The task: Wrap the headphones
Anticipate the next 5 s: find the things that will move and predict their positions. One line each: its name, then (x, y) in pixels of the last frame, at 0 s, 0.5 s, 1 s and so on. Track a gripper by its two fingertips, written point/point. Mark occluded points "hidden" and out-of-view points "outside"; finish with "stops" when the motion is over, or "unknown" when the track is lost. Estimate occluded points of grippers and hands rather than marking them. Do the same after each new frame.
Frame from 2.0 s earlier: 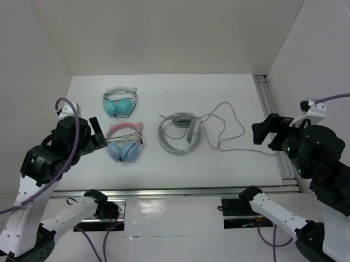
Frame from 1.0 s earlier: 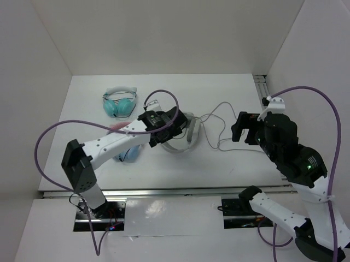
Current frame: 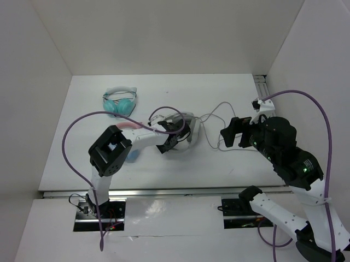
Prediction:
white-grey headphones with cable: (179, 133) (190, 129) (139, 70) (137, 76) (139, 75) (134, 72) (139, 83) (157, 111) (167, 137) (176, 150) (176, 148)
robot's left gripper: (162, 149)/(169, 144) (165, 136)/(165, 136) (108, 78)/(109, 78) (104, 81)/(105, 81) (108, 80)/(109, 80) (102, 78)/(103, 78) (99, 84)/(99, 84) (137, 105)/(138, 105) (152, 115)/(152, 115) (161, 126)/(162, 126) (162, 123)/(162, 124)
robot's right gripper: (221, 130)/(242, 126) (216, 130)/(235, 125) (203, 126)/(218, 118) (175, 127)/(185, 116) (165, 130)/(173, 119) (166, 134)/(167, 133) (168, 138)/(168, 138) (183, 114)/(183, 114) (193, 121)/(193, 121) (203, 109)/(203, 109) (202, 104)/(202, 104)

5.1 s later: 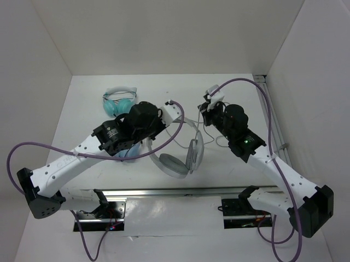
white-grey headphones with cable: (176, 148) (181, 131) (180, 105) (164, 81) (144, 71) (149, 93) (170, 125) (180, 126) (186, 128) (185, 138) (178, 150)
robot's left gripper: (162, 123)/(162, 123) (159, 108)/(160, 109) (149, 94)/(150, 94) (135, 82)/(135, 82) (111, 80)/(111, 79) (116, 96)/(117, 96) (150, 122)/(150, 122) (153, 119)/(154, 119) (159, 121)/(160, 121) (164, 124)/(165, 124) (156, 133)/(156, 133)
robot's right gripper: (199, 106)/(199, 106) (182, 113)/(184, 111) (164, 133)/(166, 131) (159, 143)/(159, 143) (150, 149)/(150, 149) (161, 128)/(161, 128) (191, 99)/(191, 99) (198, 96)/(198, 96) (197, 95)/(197, 95) (196, 97)/(196, 97) (184, 96)/(187, 93)

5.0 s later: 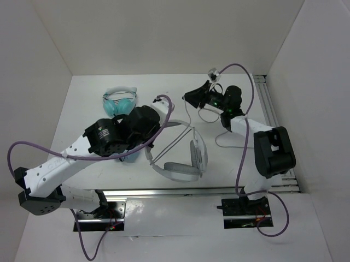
white-grey headphones with cable: (177, 151) (171, 138) (163, 123) (156, 97) (156, 67) (155, 76) (160, 101) (167, 116) (176, 127) (185, 133) (190, 125)
robot's left gripper: (155, 132)/(156, 133) (143, 123)/(143, 123) (133, 113)/(134, 113) (116, 94)/(117, 94) (127, 71)/(128, 70) (127, 79)/(127, 78) (135, 105)/(135, 106) (143, 116)/(144, 116) (154, 116)/(155, 116) (162, 122)/(163, 122) (169, 107)/(169, 108)
robot's right gripper: (182, 97)/(184, 94) (160, 128)/(162, 124) (162, 133)/(162, 133) (165, 139)/(165, 139) (158, 154)/(158, 154) (149, 162)/(149, 162) (158, 134)/(158, 134) (187, 103)/(187, 103) (209, 89)/(209, 89) (206, 92)/(206, 92) (183, 99)/(184, 99)

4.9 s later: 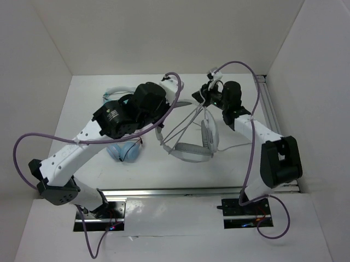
white-grey headphones with cable: (188, 131) (185, 101) (165, 63) (152, 65) (152, 92) (167, 126) (180, 136) (182, 140) (187, 111) (181, 92) (179, 87)
robot's left gripper: (165, 112)/(166, 113) (155, 93)/(156, 93) (134, 57)/(135, 57) (122, 69)/(123, 69) (127, 91)/(127, 91) (141, 119)/(141, 119) (156, 123)/(157, 124) (159, 118)/(159, 118) (155, 93)/(156, 93) (146, 81)/(147, 82) (144, 81)/(145, 81)
robot's right gripper: (192, 95)/(193, 94) (173, 125)/(174, 125) (172, 146)/(172, 146) (159, 142)/(159, 142) (160, 127)/(160, 127) (188, 100)/(188, 100) (200, 95)/(200, 95) (181, 101)/(183, 98) (161, 125)/(161, 124) (159, 134)/(160, 133) (159, 137)/(160, 134)

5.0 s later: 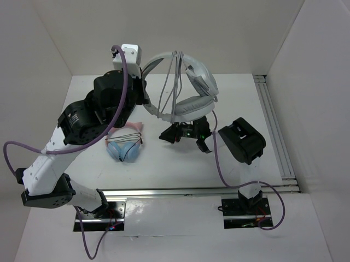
white-grey headphones with cable: (179, 87) (177, 86) (174, 84) (151, 72) (144, 79) (157, 120) (160, 148) (161, 152) (164, 150) (171, 141) (182, 138)
robot's left gripper: (144, 81)/(145, 81) (142, 80)/(143, 80) (137, 79)/(138, 79) (121, 69)/(122, 68) (117, 86)/(118, 86) (135, 116)/(136, 116) (136, 131)/(137, 131) (137, 137)/(138, 137) (140, 131)/(141, 132) (152, 121)/(152, 122) (158, 112)/(159, 112)
robot's right gripper: (159, 137)/(160, 134) (161, 143)/(163, 140) (164, 145)/(164, 144) (158, 160)/(159, 159) (147, 157)/(148, 156) (159, 123)/(160, 122) (177, 118)/(179, 116) (191, 106)/(192, 105) (186, 110)/(187, 109) (178, 113)/(179, 110) (178, 113)/(181, 109)

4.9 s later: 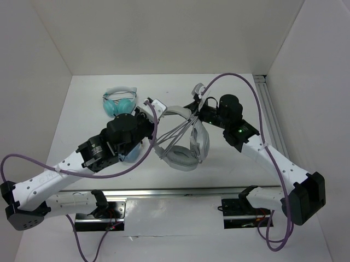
white-grey headphones with cable: (181, 139) (186, 131) (182, 124) (177, 108) (173, 104) (171, 113) (175, 122) (175, 140) (174, 151) (176, 154) (173, 146)
robot's left gripper: (158, 113)/(159, 114) (164, 105)/(164, 105) (159, 100)/(159, 101) (151, 91)/(152, 92) (143, 95)/(144, 95) (143, 113)/(143, 113) (148, 124)/(149, 124) (148, 146)/(149, 146) (146, 158)/(147, 158) (150, 164)/(151, 164) (151, 155)/(151, 155)
robot's right gripper: (178, 113)/(181, 109) (179, 113)/(187, 103) (188, 104)/(205, 94) (187, 109)/(203, 100) (215, 111)/(233, 113) (223, 99)/(241, 104) (220, 100)/(238, 104) (224, 99)/(242, 104) (228, 94)/(247, 100) (227, 95)/(246, 101) (225, 95)/(244, 100)

